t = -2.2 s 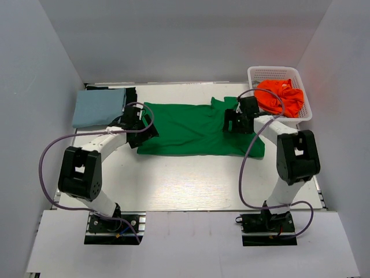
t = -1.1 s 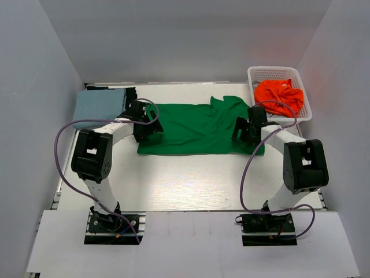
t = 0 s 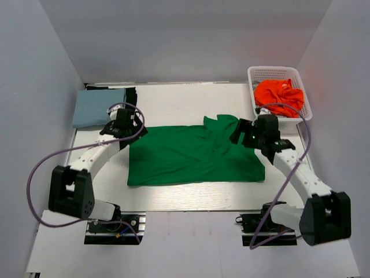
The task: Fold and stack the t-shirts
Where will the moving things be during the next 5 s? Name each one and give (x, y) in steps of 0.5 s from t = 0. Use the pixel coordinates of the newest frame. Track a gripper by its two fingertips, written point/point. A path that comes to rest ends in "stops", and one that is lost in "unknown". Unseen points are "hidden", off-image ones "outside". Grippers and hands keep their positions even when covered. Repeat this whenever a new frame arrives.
green t-shirt: (195, 153) (195, 153) (195, 153) (195, 153) (195, 153) (195, 155) (195, 159) (195, 163) stops
robot's left gripper: (128, 142)/(144, 132) (127, 134)/(142, 126) (135, 128)/(136, 128) (136, 128)/(136, 128) (136, 129)/(136, 129) (134, 130)/(134, 130) (134, 137)/(134, 137) (133, 148)/(134, 147) (121, 162)/(136, 150) (132, 149)/(147, 139) (133, 150)/(148, 141)
robot's right gripper: (231, 137)/(247, 141) (224, 112)/(240, 115) (225, 110)/(241, 111) (217, 116)/(230, 115) (222, 116)/(222, 116) (227, 117)/(227, 117) (234, 130)/(234, 130) (236, 146)/(238, 145) (226, 152)/(242, 152) (205, 146)/(219, 145) (205, 164)/(218, 160)

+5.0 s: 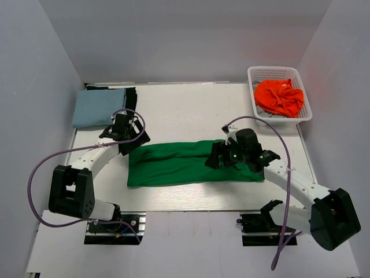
green t-shirt: (195, 163) (196, 165) (196, 167) (191, 158) (182, 154) (182, 154) (182, 154) (182, 154) (190, 149) stops
robot's left gripper: (133, 149)/(149, 140) (144, 149)/(159, 142) (142, 153)/(158, 146) (145, 171)/(159, 162) (156, 195)/(171, 188) (162, 173)/(179, 170) (163, 173)/(181, 173) (169, 177)/(187, 179) (183, 172)/(201, 173) (173, 172)/(192, 172) (171, 205)/(188, 208)
robot's right gripper: (205, 163)/(218, 159) (210, 152)/(226, 152) (214, 165)/(230, 166) (201, 137)/(216, 138) (183, 122)/(194, 117) (193, 118)/(206, 114) (197, 130)/(212, 129) (191, 128)/(205, 128) (189, 113)/(202, 114) (199, 118)/(213, 118) (213, 172)/(226, 174)

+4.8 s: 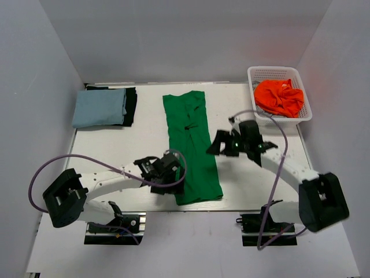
green t-shirt: (192, 148) (192, 148) (192, 148) (192, 146) (190, 138) (189, 129) (188, 125) (188, 123) stops
robot's left gripper: (165, 194)/(184, 195) (174, 206)/(190, 208) (175, 201)/(185, 203) (180, 198)/(180, 198) (180, 179)/(180, 179) (176, 146)/(176, 146) (173, 131)/(173, 131) (174, 125)/(174, 125) (159, 114)/(176, 110) (142, 142)/(159, 135) (132, 160)/(150, 152)
robot's right gripper: (206, 150)/(219, 152) (216, 188)/(228, 190) (217, 194)/(224, 196) (219, 193)/(219, 193) (212, 169)/(212, 169) (205, 141)/(205, 141) (199, 122)/(199, 122) (201, 121)/(201, 121) (193, 106)/(205, 109) (181, 127)/(192, 126) (163, 114)/(174, 112)

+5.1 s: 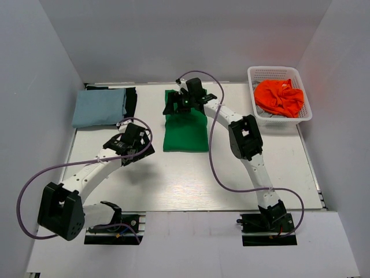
green t-shirt: (186, 120) (186, 120) (187, 122) (187, 124) (190, 145) (192, 150) (193, 147) (193, 142) (195, 136) (195, 133) (195, 133)
robot's left gripper: (133, 159)/(150, 152) (150, 154)/(166, 149) (161, 149)/(167, 148) (169, 151)/(169, 151) (173, 165)/(173, 165) (170, 164)/(170, 164) (168, 144)/(168, 144) (170, 127)/(170, 127) (175, 119)/(175, 119) (167, 117)/(183, 115) (180, 119)/(194, 119)
robot's right gripper: (164, 113)/(175, 112) (188, 132)/(201, 130) (199, 151)/(210, 151) (204, 152)/(204, 152) (215, 162)/(215, 162) (217, 159)/(217, 159) (215, 142)/(215, 142) (216, 129)/(216, 129) (216, 123)/(216, 123) (212, 116)/(223, 121) (206, 114)/(216, 117)

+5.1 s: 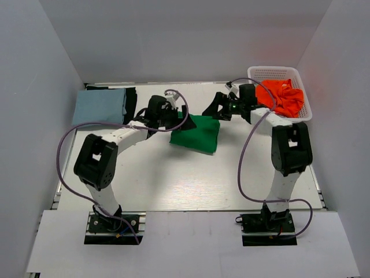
green t-shirt: (195, 133) (194, 132) (194, 132) (193, 132) (191, 133) (191, 132) (190, 131) (183, 128) (155, 116) (131, 107) (120, 96)
robot's left gripper: (182, 126)/(196, 126) (180, 138)/(193, 137) (176, 125)/(191, 126) (177, 142)/(190, 142) (169, 135)/(184, 135) (163, 131)/(180, 130) (170, 130)/(179, 130) (170, 126)/(170, 126) (145, 110)/(145, 110) (124, 97)/(124, 97) (113, 85)/(113, 85)
robot's right gripper: (203, 114)/(212, 117) (201, 118)/(210, 122) (200, 119)/(210, 120) (199, 144)/(207, 149) (205, 137)/(215, 138) (213, 143)/(225, 142) (221, 147)/(235, 146) (228, 146)/(244, 145) (228, 146)/(244, 146) (229, 146)/(245, 146) (224, 144)/(240, 145)

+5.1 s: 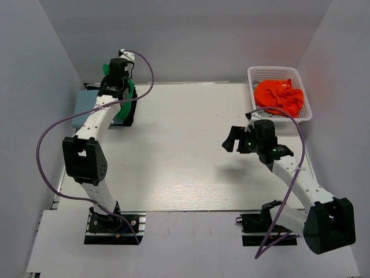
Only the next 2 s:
green t-shirt: (119, 94) (111, 94) (104, 103) (98, 106) (98, 106)
robot's left gripper: (110, 81)/(111, 81) (101, 82)/(101, 82) (87, 93)/(94, 94) (82, 90)/(101, 91) (143, 112)/(160, 112)
robot's right gripper: (223, 144)/(238, 144) (221, 137)/(236, 138) (219, 136)/(233, 137) (218, 134)/(232, 135) (222, 151)/(236, 153)

